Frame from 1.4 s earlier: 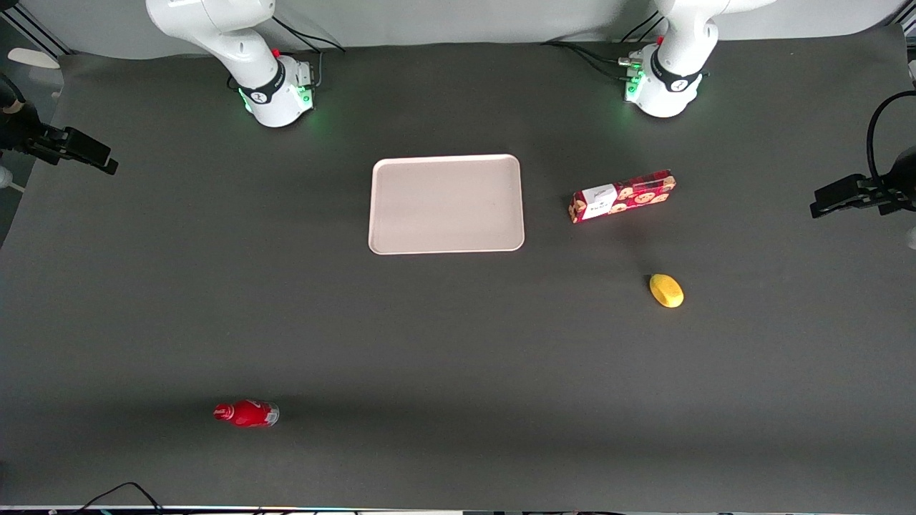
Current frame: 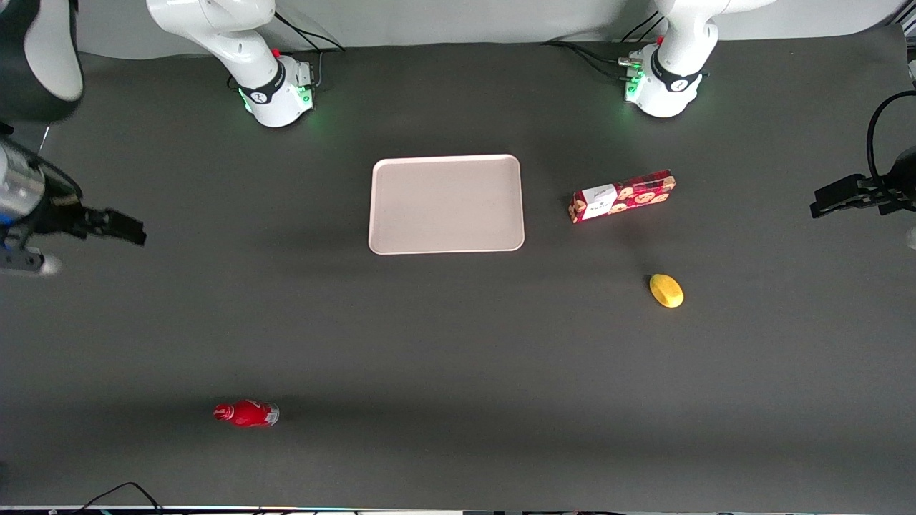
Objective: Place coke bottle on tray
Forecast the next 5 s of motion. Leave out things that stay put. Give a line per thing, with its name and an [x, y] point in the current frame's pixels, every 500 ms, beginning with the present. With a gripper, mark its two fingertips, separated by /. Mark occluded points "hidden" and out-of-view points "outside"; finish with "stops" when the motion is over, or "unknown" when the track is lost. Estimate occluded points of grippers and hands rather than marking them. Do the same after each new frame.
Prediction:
red coke bottle: [248, 413] [248, 413] [248, 413] [248, 413] [248, 413] [248, 412] [230, 362] [249, 285] [358, 195] [416, 185] [396, 188]
gripper: [91, 236]/[143, 242] [133, 358]/[185, 360] [165, 403]/[213, 405] [197, 416]/[240, 418] [210, 422]/[237, 423] [218, 422]/[232, 422] [198, 378]/[214, 378] [212, 298]/[229, 299] [318, 199]/[334, 204] [397, 186]/[411, 192] [379, 186]/[391, 191]

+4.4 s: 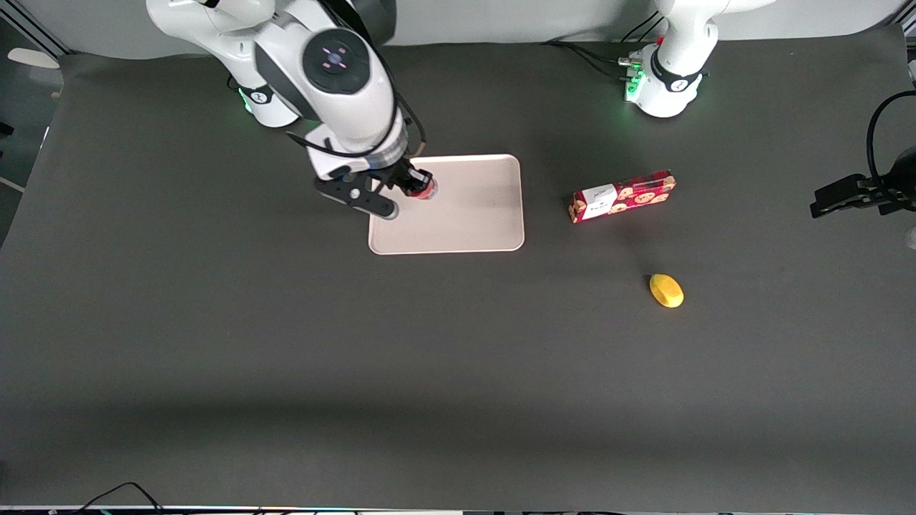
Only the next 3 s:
red coke bottle: [419, 185] [398, 187] [392, 190] stops
gripper: [395, 185]/[409, 190] [381, 186]/[393, 191] [373, 190]/[385, 195] [373, 192]/[385, 197] [361, 186]/[394, 201] [318, 183]/[360, 203] [177, 196]/[228, 212]

